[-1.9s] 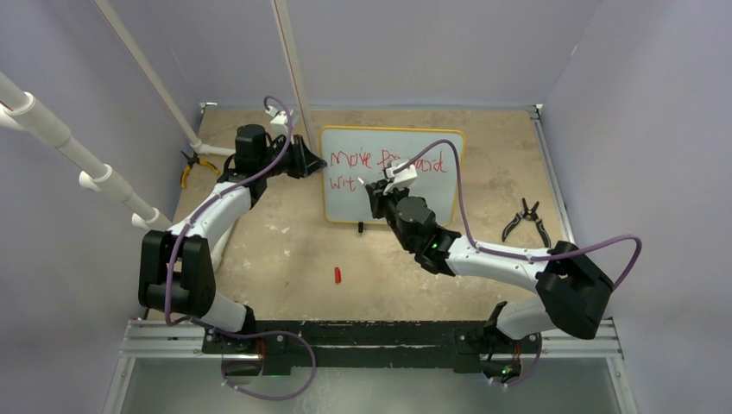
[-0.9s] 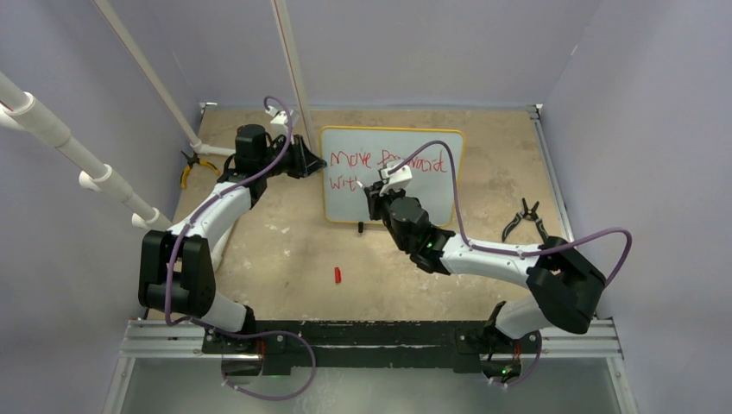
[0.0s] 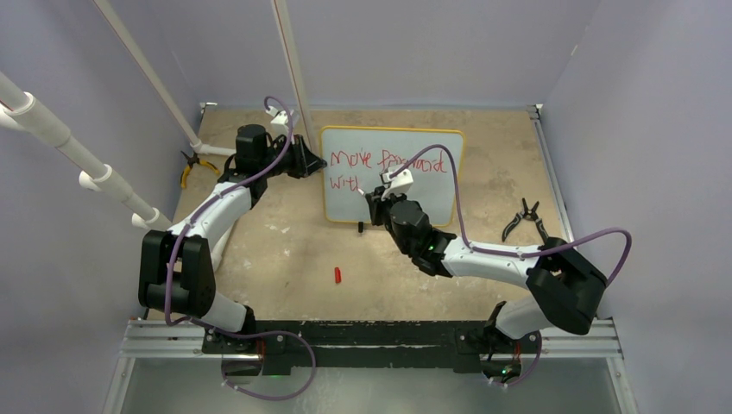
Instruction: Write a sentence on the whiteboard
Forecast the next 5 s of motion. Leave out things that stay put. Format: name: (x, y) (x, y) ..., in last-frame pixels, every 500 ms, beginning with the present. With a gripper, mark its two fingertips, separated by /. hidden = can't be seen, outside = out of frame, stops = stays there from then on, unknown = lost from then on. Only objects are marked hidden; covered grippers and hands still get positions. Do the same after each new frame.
white marker with red tip: (367, 197) (370, 193) (372, 191) (373, 195) (376, 196) (382, 189) (392, 184) (391, 185) (390, 195) stops
robot's right gripper: (368, 192)/(370, 192) (369, 189)/(371, 189) (374, 188)/(375, 187) (375, 194)/(377, 193) (376, 195)/(378, 195) (384, 184)/(386, 184) (395, 182)/(397, 181) (391, 182)/(393, 182) (391, 190)/(393, 190) (391, 200)/(392, 200) (387, 192)/(389, 192)

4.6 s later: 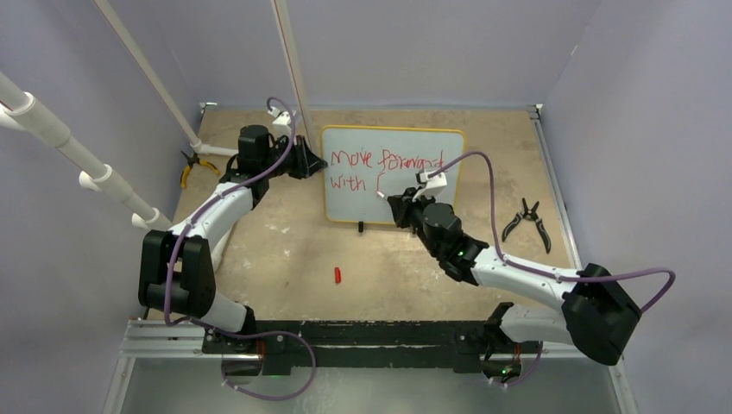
white marker with red tip: (389, 199) (386, 194) (387, 193) (394, 189) (395, 188) (395, 190) (395, 196) (397, 192) (397, 187) (397, 189) (399, 195)
robot's right gripper: (390, 196)/(392, 196) (386, 190)/(388, 190) (389, 190)/(391, 189) (397, 186)/(398, 186) (400, 185)/(402, 185) (396, 185)/(398, 185) (396, 193)/(398, 193) (399, 189)/(401, 189) (400, 184)/(402, 184) (400, 186)/(402, 185) (402, 192)/(403, 192)

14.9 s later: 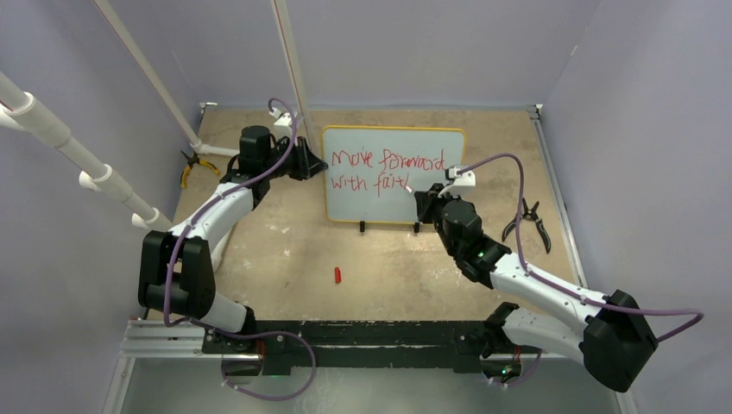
white marker with red tip: (415, 194) (418, 191) (420, 190) (421, 193) (422, 196) (423, 198) (424, 198) (420, 196) (400, 200) (383, 215) (381, 231)
robot's left gripper: (325, 164)/(327, 165) (325, 165)/(327, 165) (325, 165)/(327, 165) (325, 165)/(327, 165) (325, 165)/(327, 165) (325, 165)/(327, 165) (325, 165)/(327, 165) (315, 161)/(331, 166) (295, 154)/(320, 165) (357, 212)/(367, 237) (368, 229)/(375, 248)
robot's right gripper: (418, 191)/(419, 191) (420, 187)/(421, 187) (425, 188)/(426, 188) (423, 193)/(425, 193) (425, 195)/(426, 195) (426, 196)/(428, 196) (426, 197)/(428, 197) (425, 193)/(427, 193) (397, 189)/(398, 189) (378, 213)/(379, 212) (375, 229)/(375, 228)

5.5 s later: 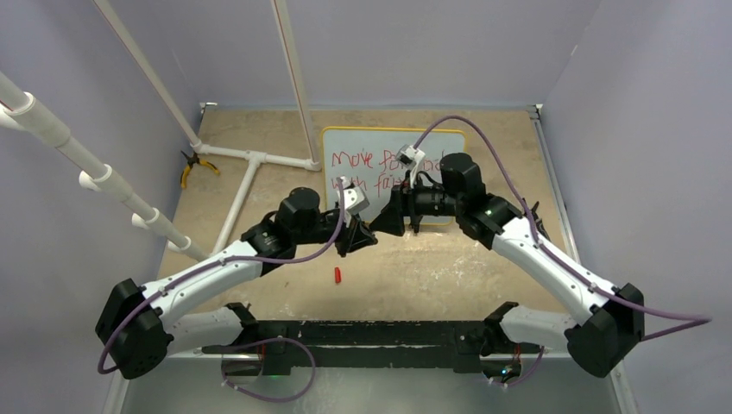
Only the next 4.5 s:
white marker with red tip: (374, 226) (375, 213) (373, 206) (377, 204) (387, 201) (393, 200) (400, 198) stops
robot's left gripper: (377, 238)/(378, 240) (376, 233)/(378, 234) (377, 227)/(378, 228) (373, 226)/(376, 228) (330, 251)/(340, 251) (332, 270)/(340, 270) (339, 273)/(349, 273) (347, 274)/(358, 275) (351, 278)/(355, 279) (349, 277)/(353, 278)
robot's right gripper: (370, 224)/(380, 212) (370, 201)/(388, 189) (366, 209)/(371, 205) (369, 208)/(369, 207) (389, 191)/(389, 191) (400, 192)/(401, 192) (401, 194)/(401, 193) stops

